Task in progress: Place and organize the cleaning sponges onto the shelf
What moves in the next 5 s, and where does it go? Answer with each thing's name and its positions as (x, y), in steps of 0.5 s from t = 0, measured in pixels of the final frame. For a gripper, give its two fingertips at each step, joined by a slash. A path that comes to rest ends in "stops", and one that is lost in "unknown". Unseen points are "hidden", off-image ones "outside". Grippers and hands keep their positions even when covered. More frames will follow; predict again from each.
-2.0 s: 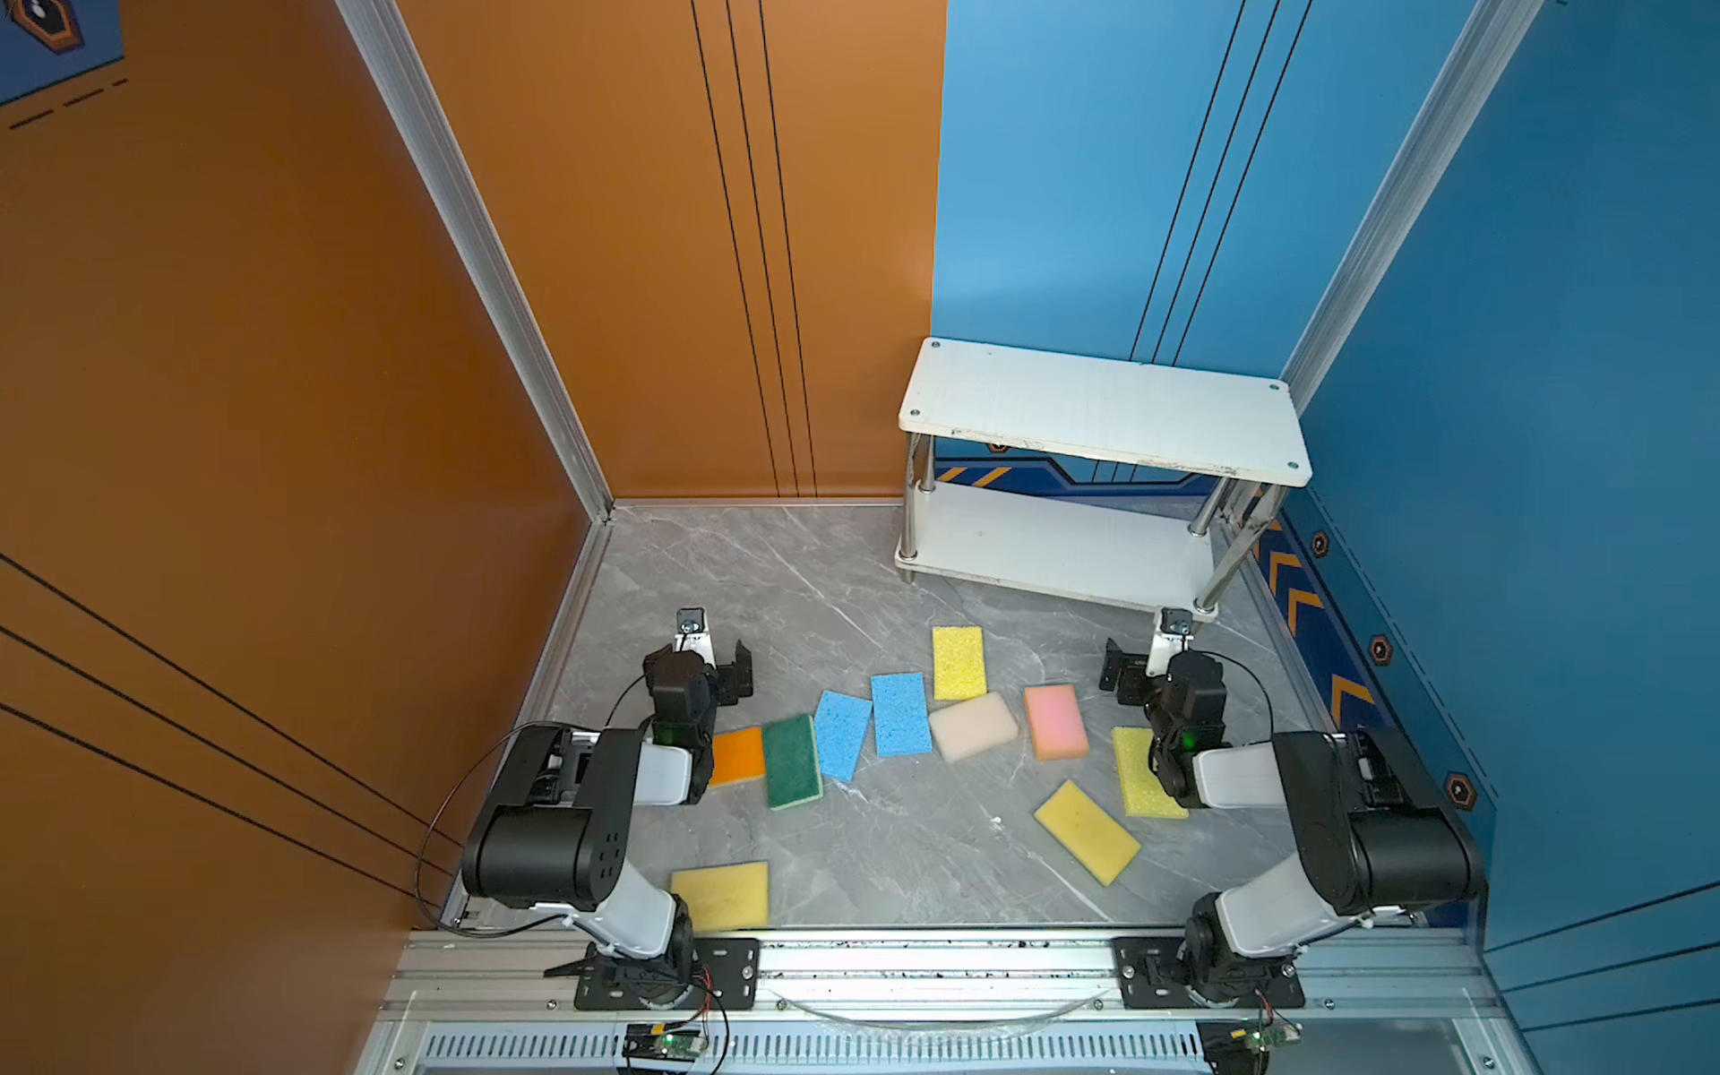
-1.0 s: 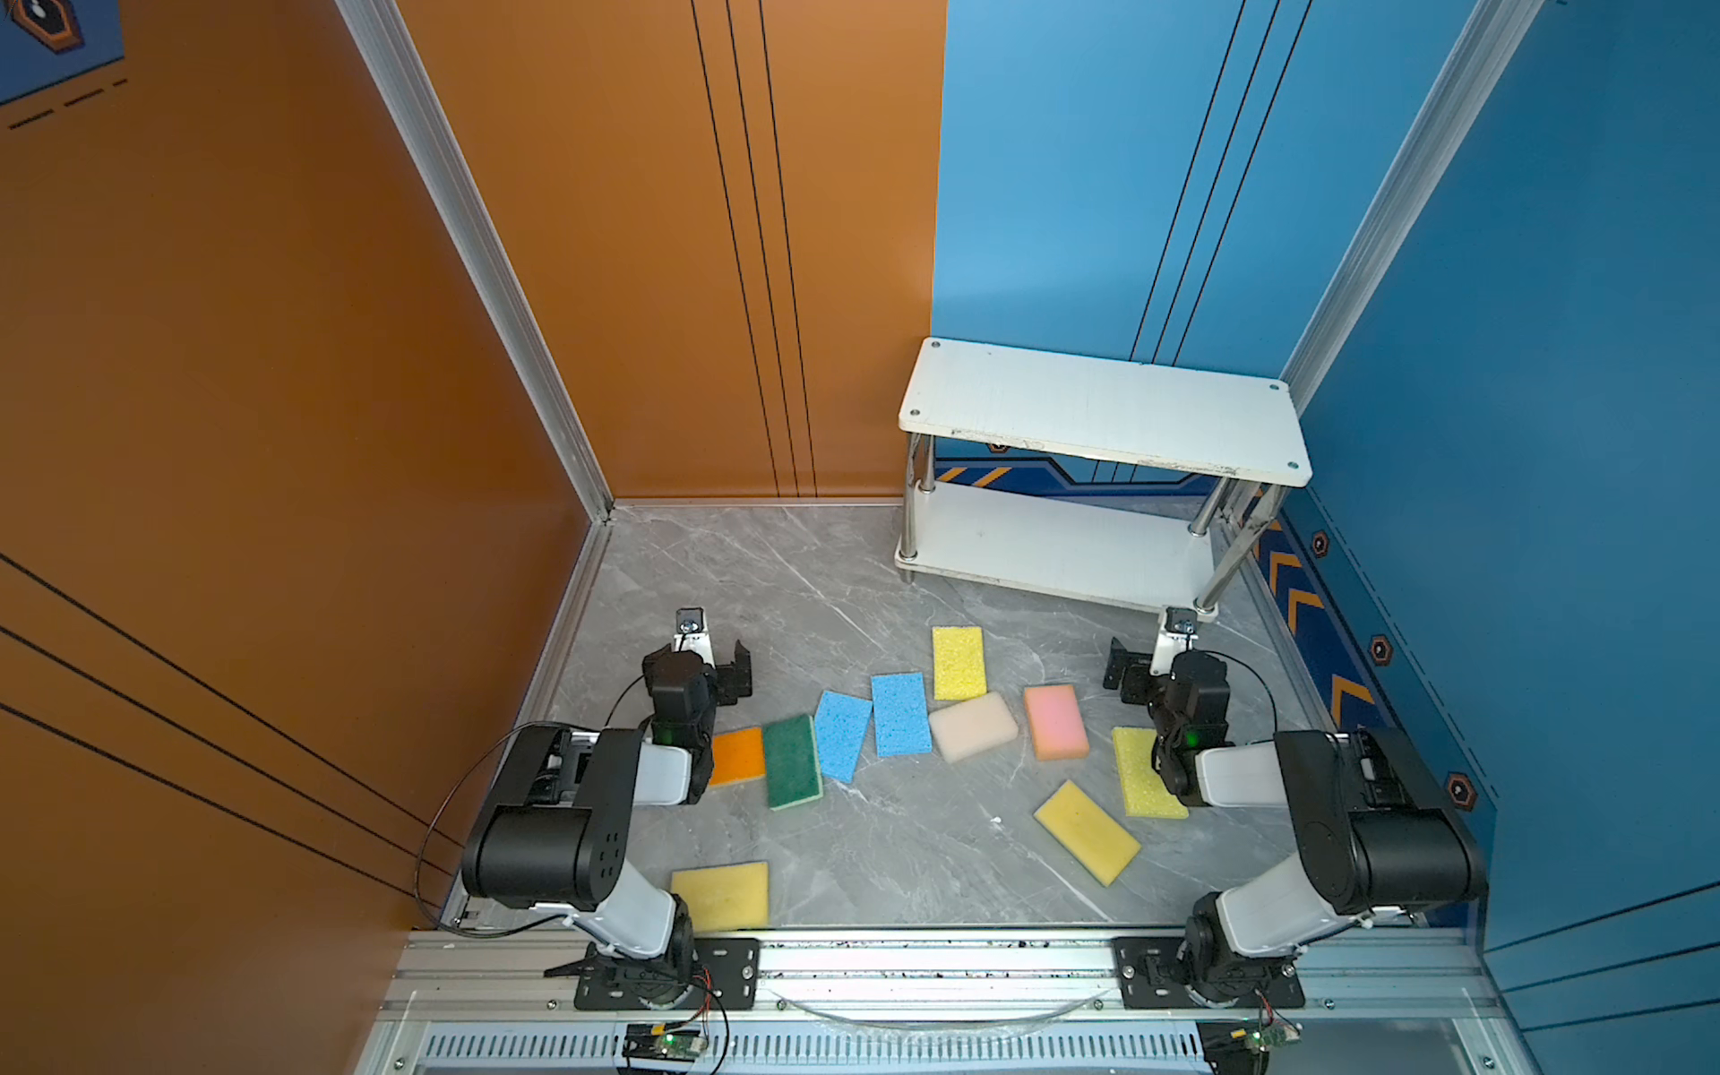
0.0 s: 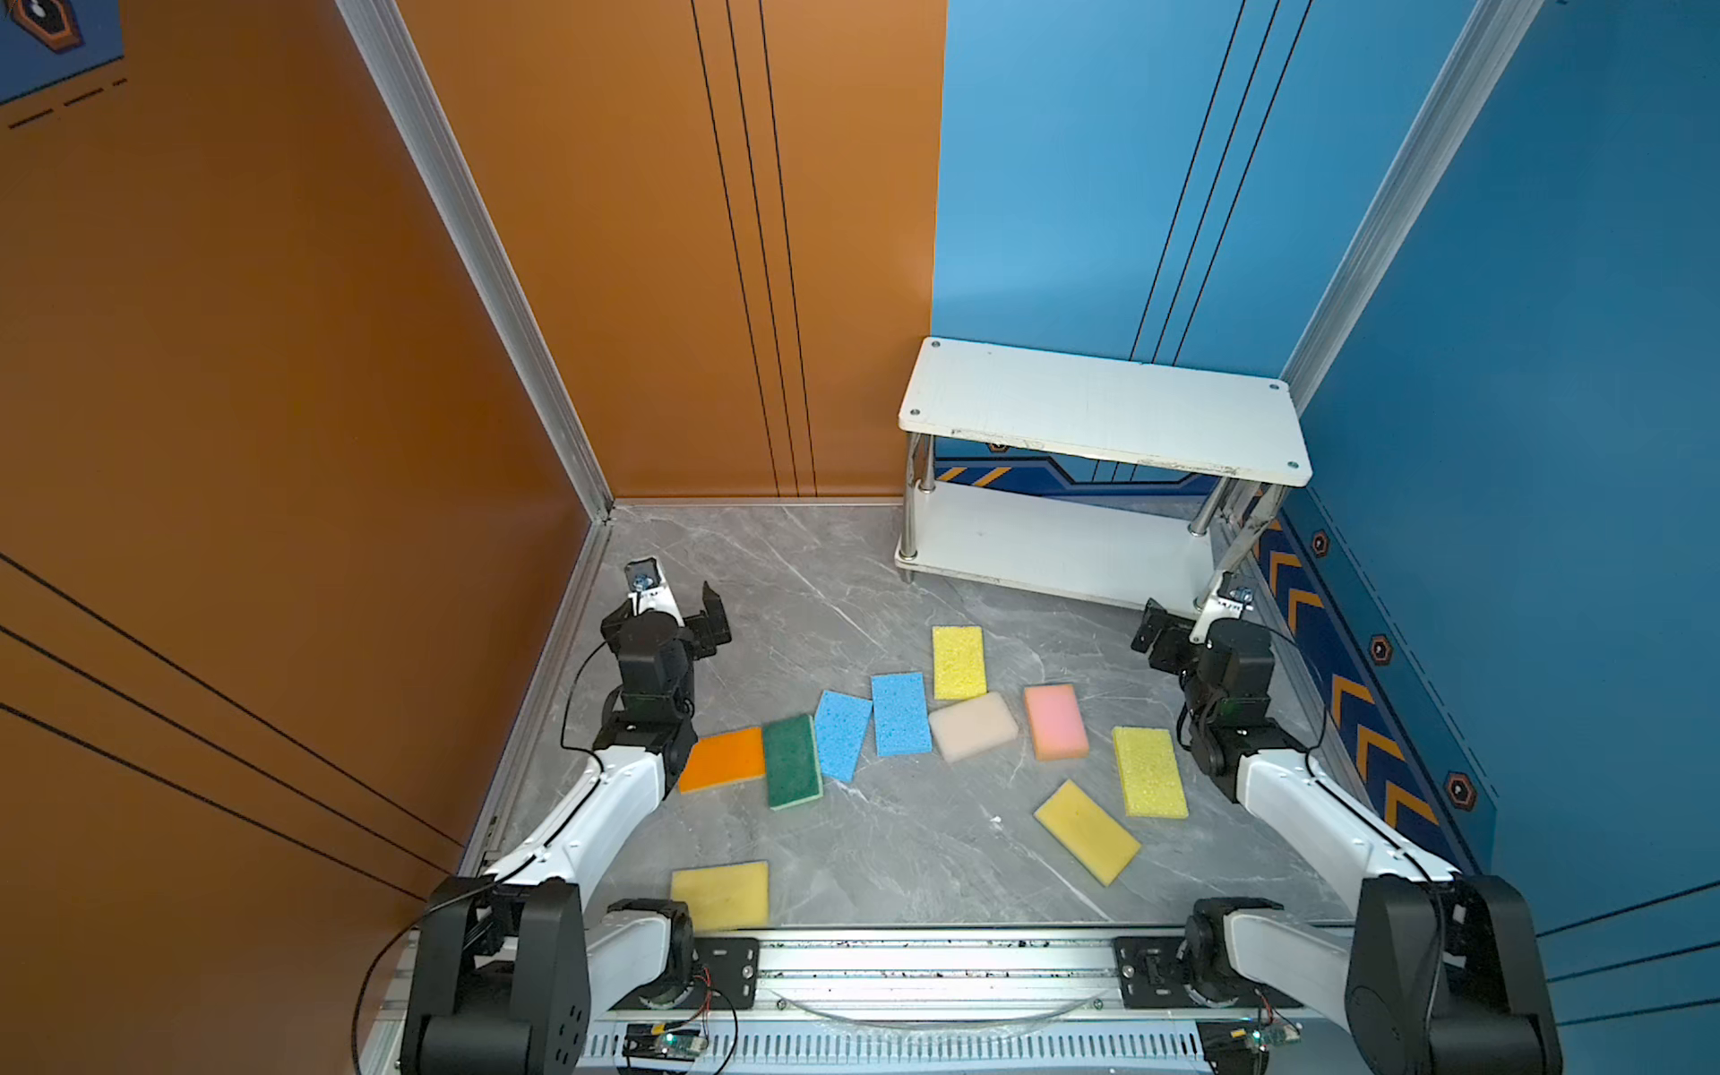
white two-tier shelf: (1083, 478) (1083, 478) (1083, 478) (1083, 478) (1083, 478) (1083, 478) (1083, 478) (1083, 478) (1077, 480) (1067, 484) (1019, 497)
robot's left gripper: (634, 604)/(706, 589) (714, 611)/(777, 603) (752, 618)/(804, 600) (847, 579)/(900, 572) (881, 523)/(935, 528) (857, 439)/(903, 434) (867, 398)/(901, 381) (909, 410)/(940, 393) (915, 413)/(946, 395) (905, 423)/(938, 406) (847, 449)/(887, 431)
robot's right gripper: (1150, 605)/(1219, 624) (1145, 624)/(1208, 655) (1131, 632)/(1192, 664) (1187, 588)/(1244, 633) (1253, 503)/(1310, 557) (1301, 473)/(1355, 532) (1276, 456)/(1324, 509) (1262, 441)/(1308, 490) (1234, 440)/(1284, 483) (1222, 446)/(1275, 487) (1164, 459)/(1221, 495)

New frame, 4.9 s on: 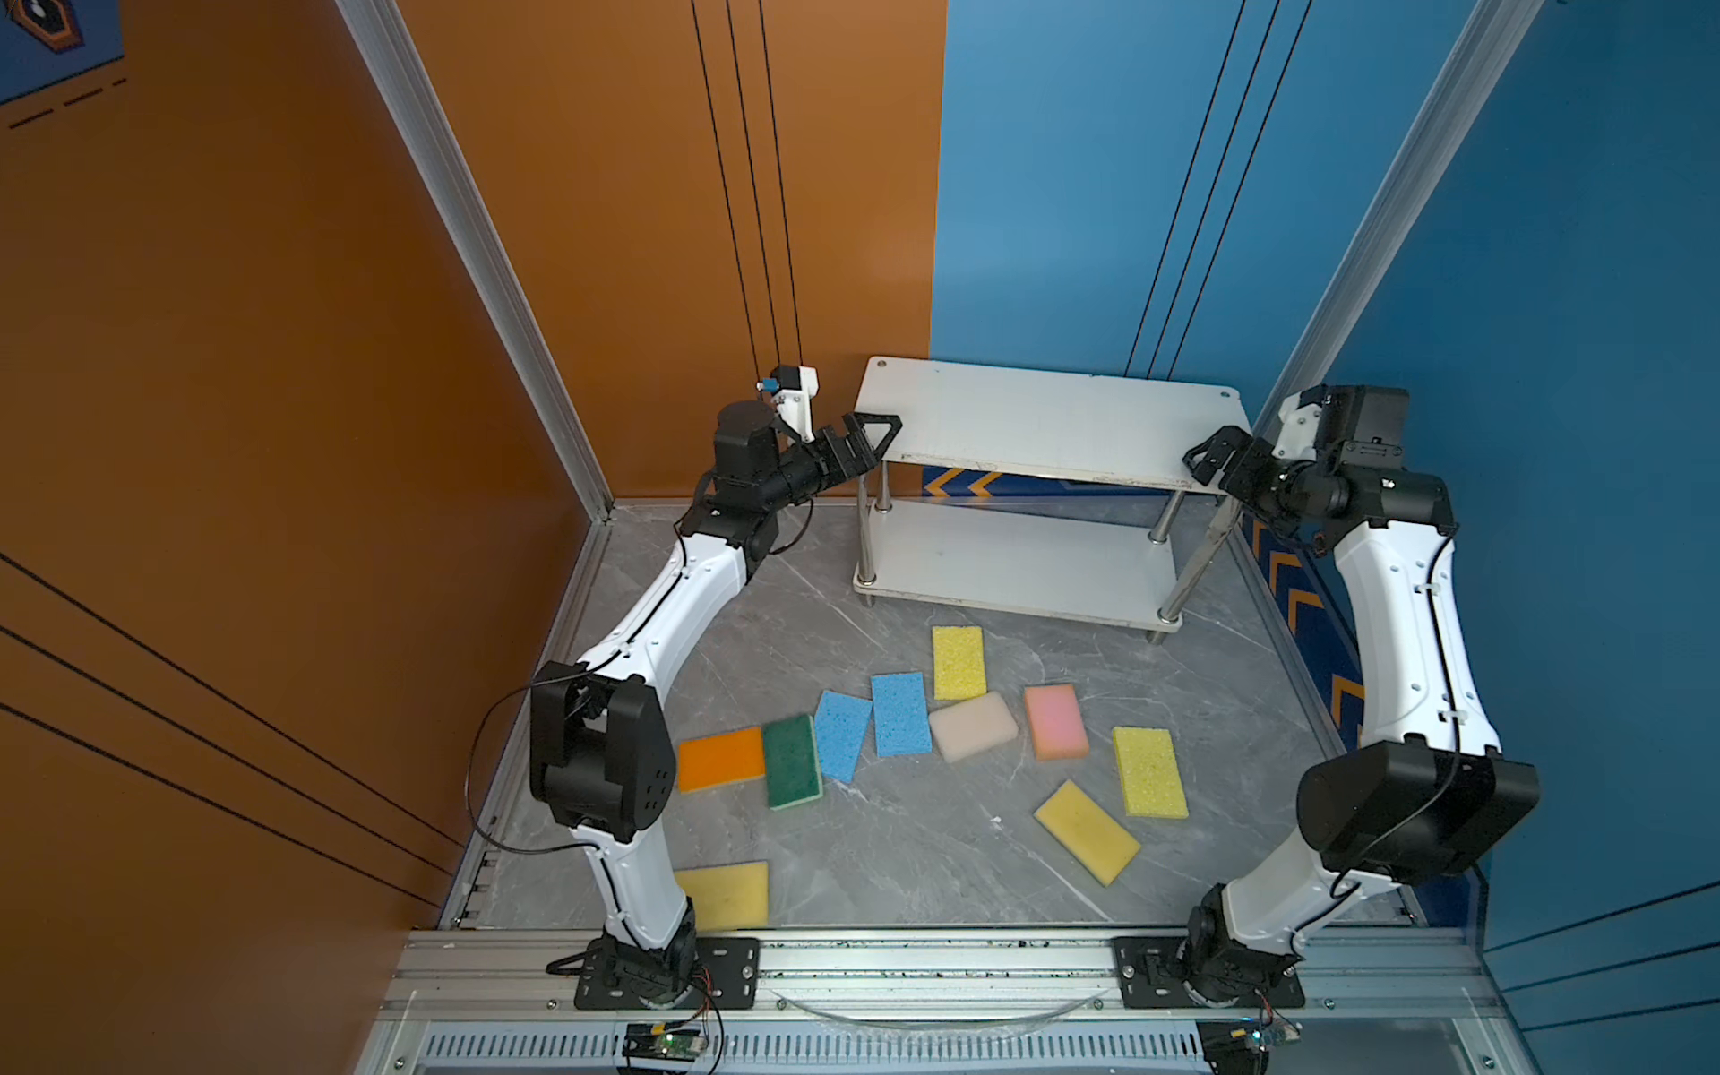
white two-tier shelf: (1035, 492) (974, 512) (951, 525) (947, 529) (940, 530) stops
robot's left gripper: (869, 439)/(906, 421) (793, 478)/(837, 458) (764, 494)/(809, 471) (761, 495)/(804, 473) (752, 497)/(795, 475) (735, 501)/(776, 477) (695, 505)/(737, 482) (685, 586)/(734, 565) (740, 670)/(789, 653) (788, 722)/(837, 701) (823, 734)/(868, 711)
robot's right gripper: (1186, 455)/(1241, 493) (1114, 470)/(1175, 498) (1093, 490)/(1157, 516) (1092, 494)/(1156, 519) (1084, 492)/(1147, 517) (1074, 492)/(1135, 516) (1138, 483)/(1195, 515) (1144, 557)/(1200, 590) (1095, 656)/(1155, 680) (1063, 711)/(1124, 731) (1058, 716)/(1108, 732)

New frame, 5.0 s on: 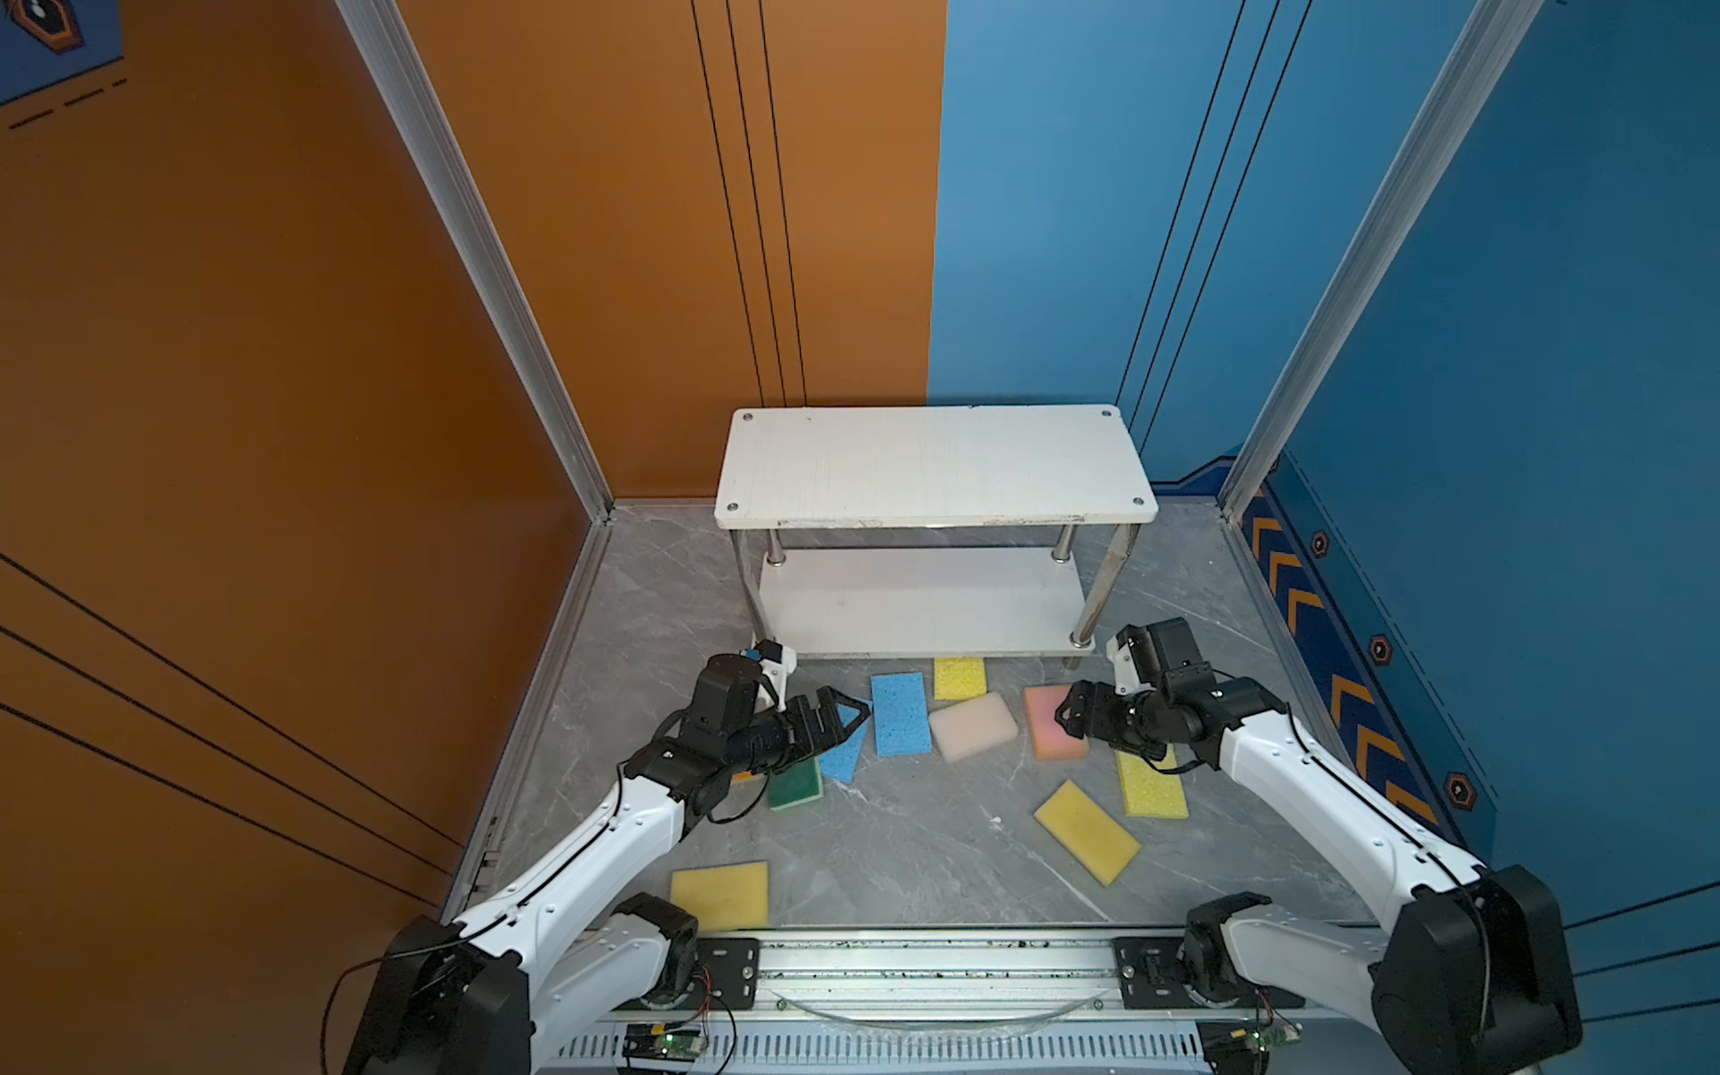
pink sponge: (1056, 720) (1056, 720) (1056, 720) (1056, 720) (1059, 723) (1062, 726) (1056, 712) (1002, 688) (932, 701) (886, 709) (877, 708)
robot's left gripper: (823, 734)/(868, 711) (831, 722)/(873, 700) (834, 717)/(874, 693) (832, 718)/(871, 692) (830, 721)/(869, 695) (830, 720)/(868, 695) (827, 717)/(865, 693) (836, 705)/(868, 687) (849, 697)/(876, 680) (861, 696)/(879, 685) (868, 691)/(871, 689)
robot's right gripper: (1058, 716)/(1108, 732) (1063, 714)/(1099, 725) (1064, 716)/(1094, 726) (1063, 716)/(1084, 723) (1067, 720)/(1078, 723) (1072, 722)/(1078, 724) (1070, 709)/(1075, 711) (1018, 686)/(1023, 688) (944, 686)/(949, 687) (892, 707)/(897, 707) (877, 708)/(899, 711)

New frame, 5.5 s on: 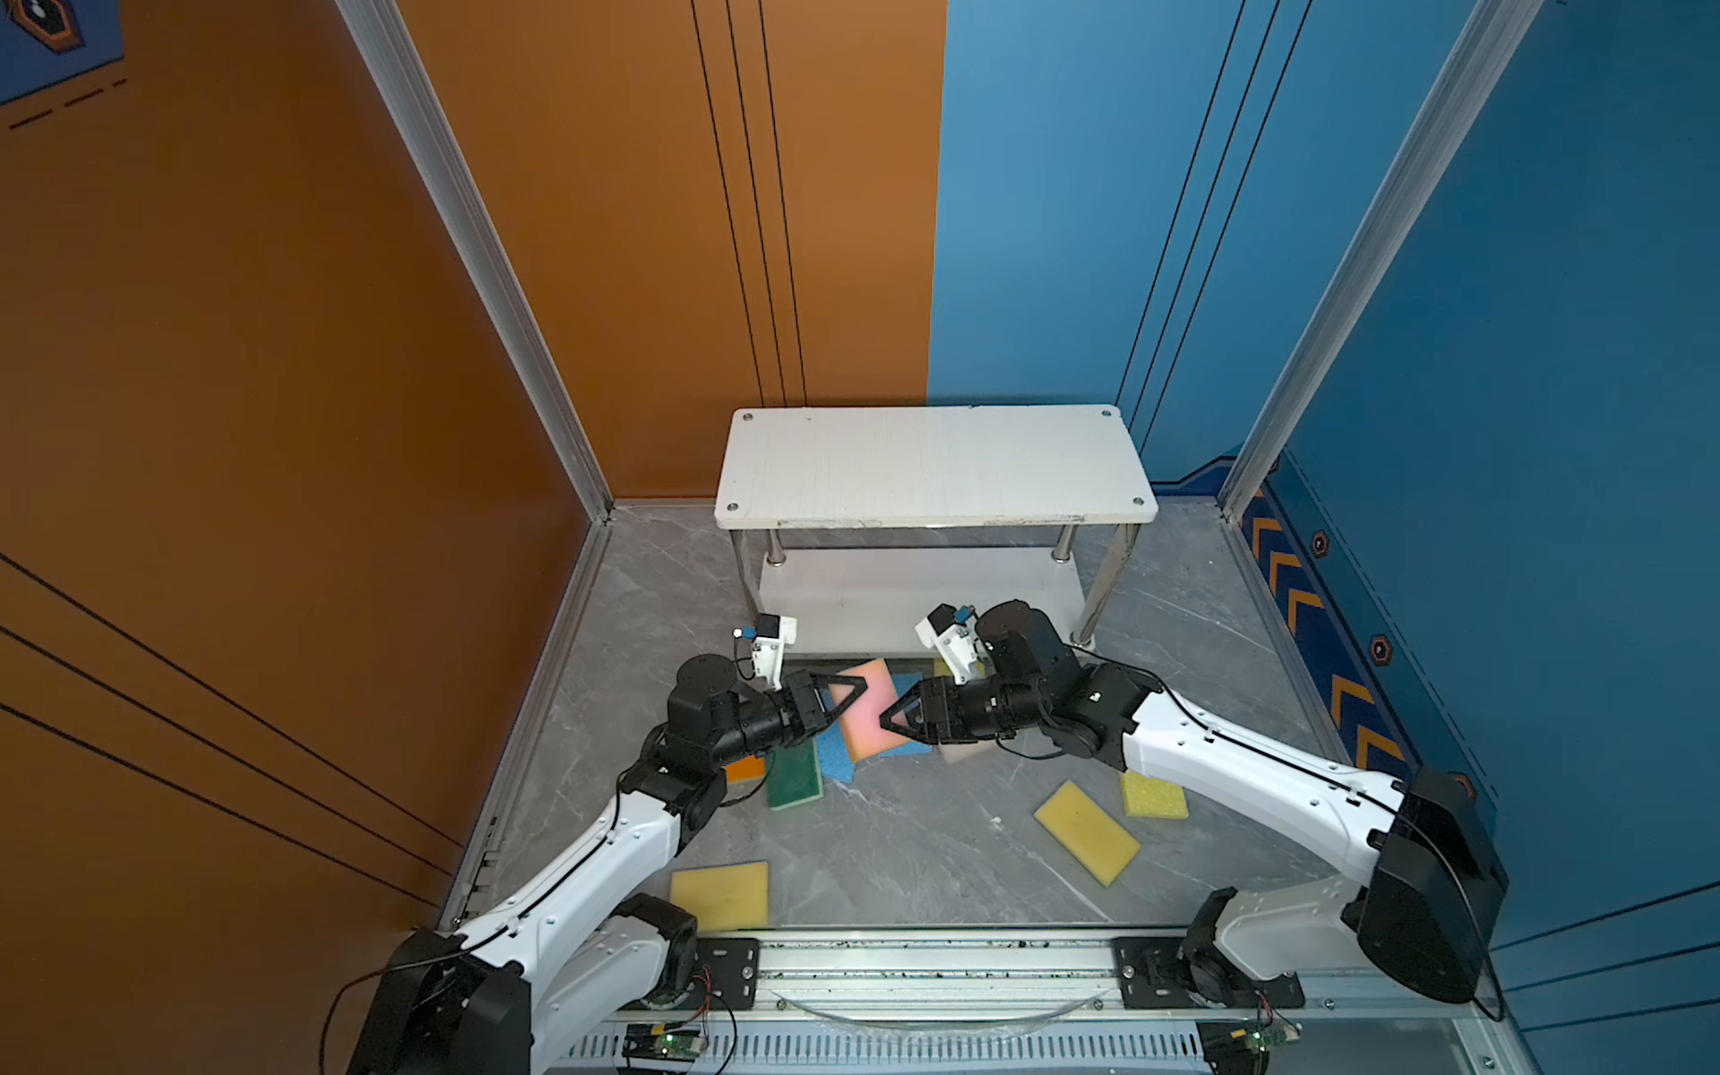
pink sponge: (868, 707) (866, 705) (866, 700) (859, 676) (838, 636) (820, 613) (808, 617) stops
robot's left gripper: (861, 685)/(864, 683) (857, 682)/(860, 680) (851, 683)/(860, 675) (792, 686)/(815, 663) (717, 724)/(766, 695) (675, 710)/(742, 691) stops
robot's right gripper: (881, 722)/(903, 722) (888, 730)/(903, 730) (894, 728)/(899, 728) (894, 706)/(898, 706) (857, 655)/(862, 656) (834, 634)/(839, 637) (816, 638)/(824, 642) (812, 631)/(819, 636) (803, 630)/(825, 642) (802, 626)/(834, 643) (824, 625)/(860, 641)

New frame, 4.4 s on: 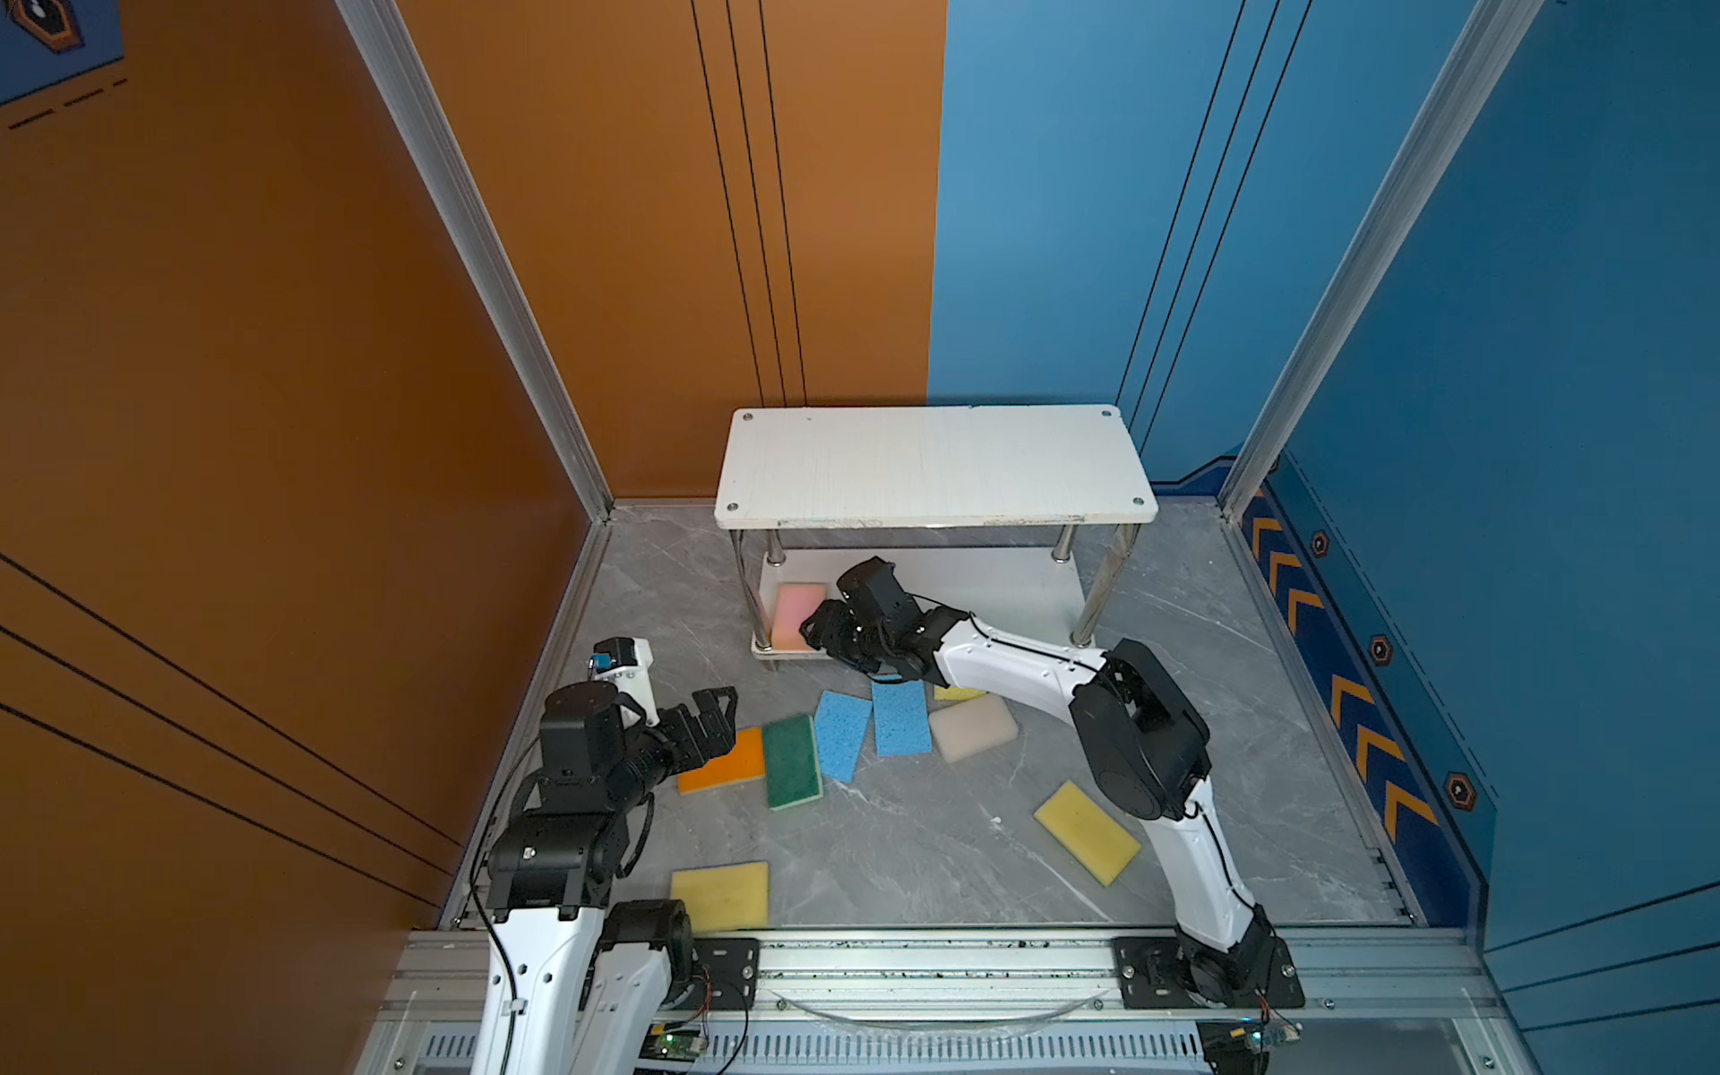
robot's left gripper: (667, 713)/(734, 693) (669, 713)/(735, 693) (673, 714)/(738, 695) (690, 708)/(752, 692) (711, 704)/(769, 693) (776, 721)/(829, 724) (811, 744)/(863, 740) (807, 736)/(858, 727) (803, 737)/(854, 728) stops
robot's right gripper: (803, 627)/(831, 642) (819, 626)/(856, 642) (837, 636)/(874, 648) (862, 661)/(902, 665) (940, 679)/(981, 684) (1011, 717)/(1057, 727) (1015, 745)/(1061, 762) (978, 722)/(1010, 760) (974, 733)/(995, 773) (973, 732)/(989, 766) (967, 735)/(978, 760)

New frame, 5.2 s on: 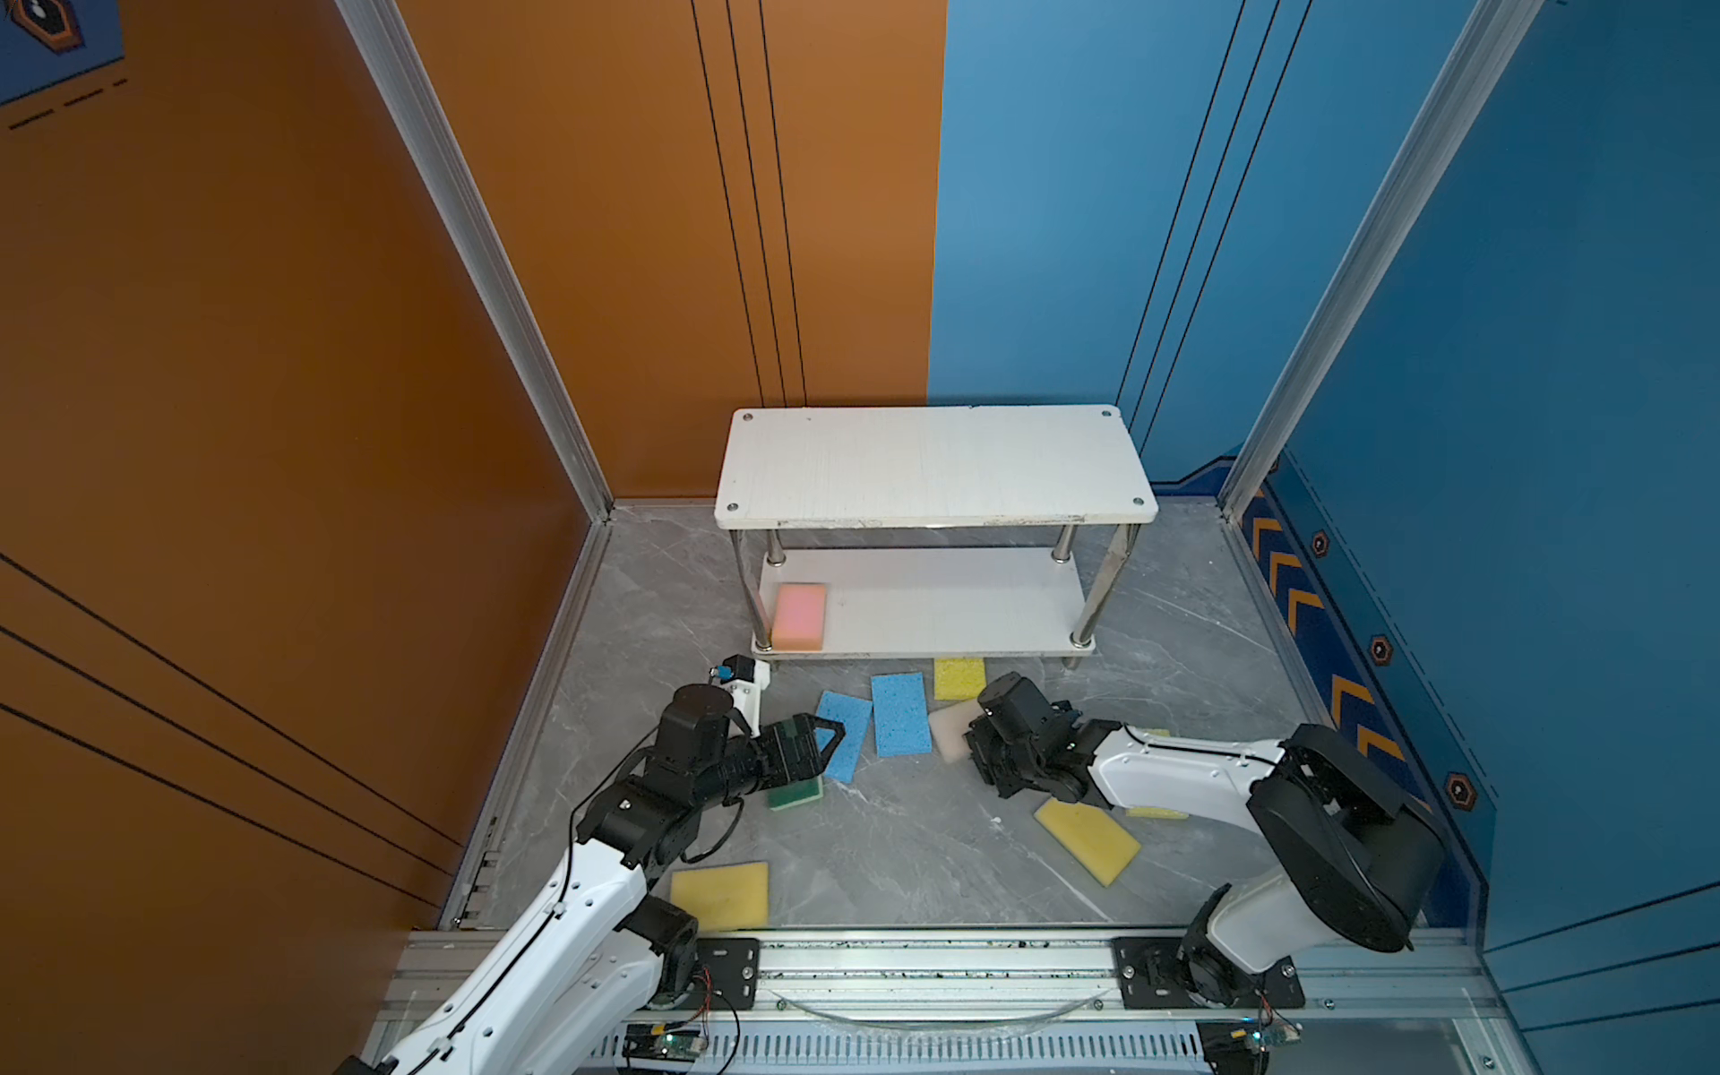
beige sponge: (973, 728) (970, 728) (996, 721) (943, 691) (895, 726) (884, 735) (881, 731) (873, 722) (860, 707) stops
robot's left gripper: (790, 742)/(842, 729) (792, 743)/(842, 730) (796, 744)/(843, 731) (799, 707)/(827, 682) (838, 717)/(864, 699) (862, 715)/(885, 707) (872, 708)/(878, 706) (857, 683)/(861, 681) (847, 674)/(851, 672) stops
robot's right gripper: (967, 737)/(974, 753) (968, 743)/(970, 747) (1003, 740)/(1005, 743) (952, 700)/(956, 700) (908, 735)/(912, 734) (899, 745)/(902, 744) (896, 747)/(904, 743) (894, 732)/(928, 731) (875, 735)/(906, 735) (876, 723)/(901, 723) (875, 727)/(894, 727)

